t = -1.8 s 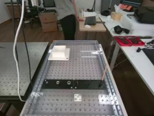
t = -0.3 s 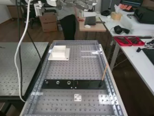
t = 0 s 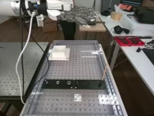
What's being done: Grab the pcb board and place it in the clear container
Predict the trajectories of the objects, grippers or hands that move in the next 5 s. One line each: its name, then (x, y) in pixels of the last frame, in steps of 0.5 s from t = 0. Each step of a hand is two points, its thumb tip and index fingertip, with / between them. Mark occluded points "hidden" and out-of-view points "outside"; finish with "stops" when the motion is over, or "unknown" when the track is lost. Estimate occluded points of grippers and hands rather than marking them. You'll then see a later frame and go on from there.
five-fingered robot hand: (81, 18)/(94, 14) (81, 34)/(93, 31) (77, 50)/(89, 52) (77, 61)/(82, 62) (80, 67)/(83, 65) (80, 70)/(83, 68) (80, 73)/(83, 70) (79, 77)/(83, 73) (79, 78)/(83, 74) (79, 78)/(83, 76) (80, 80)/(83, 77)
human hand, black glove on the left: outside (76, 3)/(80, 3) (76, 9)/(80, 10) (77, 13)/(81, 13) (78, 15)/(82, 16) (78, 16)/(83, 17) (78, 18)/(83, 18) (79, 19)/(83, 20) stops

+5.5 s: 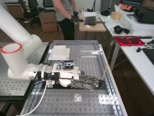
small pcb board: hidden hidden hidden hidden hidden (79, 38) (84, 44) (84, 44) hidden hidden hidden
five-fingered robot hand: (80, 81)/(83, 78) (79, 72)/(82, 69) (78, 63)/(81, 60) (78, 53)/(80, 51) (77, 44)/(80, 42) (77, 38)/(80, 37) (82, 45)/(85, 43) (83, 45)/(86, 43) (84, 47)/(90, 44) (85, 49)/(95, 44) (85, 48)/(97, 43)
human hand, black glove on the left: (79, 20)/(82, 20) (79, 18)/(82, 18) (79, 15)/(83, 15) (80, 13)/(83, 12) (80, 10)/(83, 9) (81, 9)/(83, 7) (81, 11)/(85, 10) (82, 12)/(85, 11) (81, 12)/(85, 12) (81, 13)/(85, 12) (81, 11)/(85, 11)

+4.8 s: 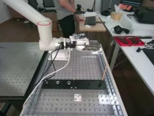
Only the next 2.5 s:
five-fingered robot hand: (86, 50)/(97, 45) (84, 44)/(97, 39) (82, 39)/(96, 34) (78, 32)/(92, 30) (73, 26)/(88, 24) (73, 24)/(88, 21)
human hand, black glove on the left: (81, 13)/(85, 13) (80, 8)/(84, 7) (78, 4)/(83, 3) outside outside outside
human hand, bare on the right: (78, 22)/(83, 21) (82, 22)/(87, 21) (84, 22)/(89, 21) (84, 21)/(89, 19) (83, 18)/(87, 17) outside

